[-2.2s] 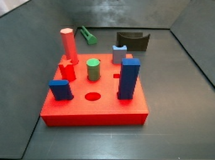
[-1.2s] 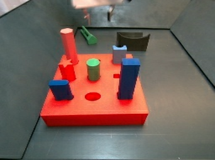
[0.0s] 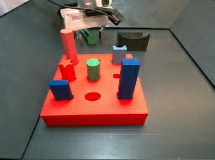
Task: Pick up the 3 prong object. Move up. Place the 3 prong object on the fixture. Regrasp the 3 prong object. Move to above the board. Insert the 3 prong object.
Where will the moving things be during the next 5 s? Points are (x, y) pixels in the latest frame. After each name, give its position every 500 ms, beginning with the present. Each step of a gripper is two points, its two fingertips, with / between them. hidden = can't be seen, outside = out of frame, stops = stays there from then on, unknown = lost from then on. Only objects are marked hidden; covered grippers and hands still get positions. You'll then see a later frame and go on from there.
green three-prong object: (89, 36) (89, 36) (89, 36) (88, 32) (88, 23) (87, 11) (89, 3) (96, 1) (106, 1) (115, 2) (125, 3)
gripper: (100, 40)/(84, 44) (96, 41)/(89, 43) (95, 41)/(88, 43) (95, 39)/(87, 40) (95, 29)/(87, 30) (95, 17)/(86, 18) (94, 1)/(85, 2) (103, 2)/(93, 3) (113, 2)/(103, 3) (123, 3)/(112, 4) (133, 7)/(122, 7)

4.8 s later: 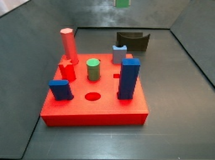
green three-prong object: (121, 3) (131, 4) (134, 7) (135, 10) (135, 17) (134, 29) (134, 34) stops
gripper: (129, 6)/(118, 7) (139, 7)/(128, 8) (144, 7)/(133, 7) (144, 7)/(133, 6) (142, 17)/(131, 17) (141, 32)/(131, 31) (141, 35)/(131, 34) (148, 30)/(126, 29) (153, 11)/(128, 10) outside outside

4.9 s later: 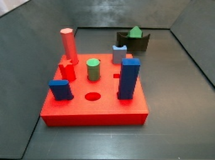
gripper: outside outside outside outside outside outside outside (150, 18)/(127, 19) (146, 34)/(125, 34) (140, 40)/(130, 40) (146, 25)/(136, 25)

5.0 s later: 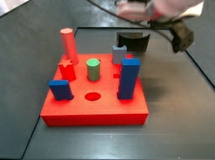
green three-prong object: hidden (147, 1) hidden hidden hidden hidden (105, 1) (106, 3) (107, 5) (106, 16) (103, 24)
gripper: (146, 25)/(136, 25) (154, 5)/(143, 4) outside outside outside outside outside outside outside (118, 1)/(104, 4) (113, 16)/(103, 20)

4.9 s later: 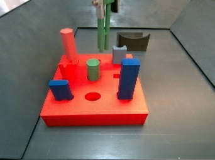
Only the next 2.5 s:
green three-prong object: (104, 23) (98, 29) (96, 32) (95, 36) (96, 37) (96, 38)
gripper: (114, 14)/(103, 18) (107, 24)/(98, 29) (103, 29)/(95, 34) (102, 29)/(95, 34) (103, 29)/(95, 34) (106, 36)/(99, 41)

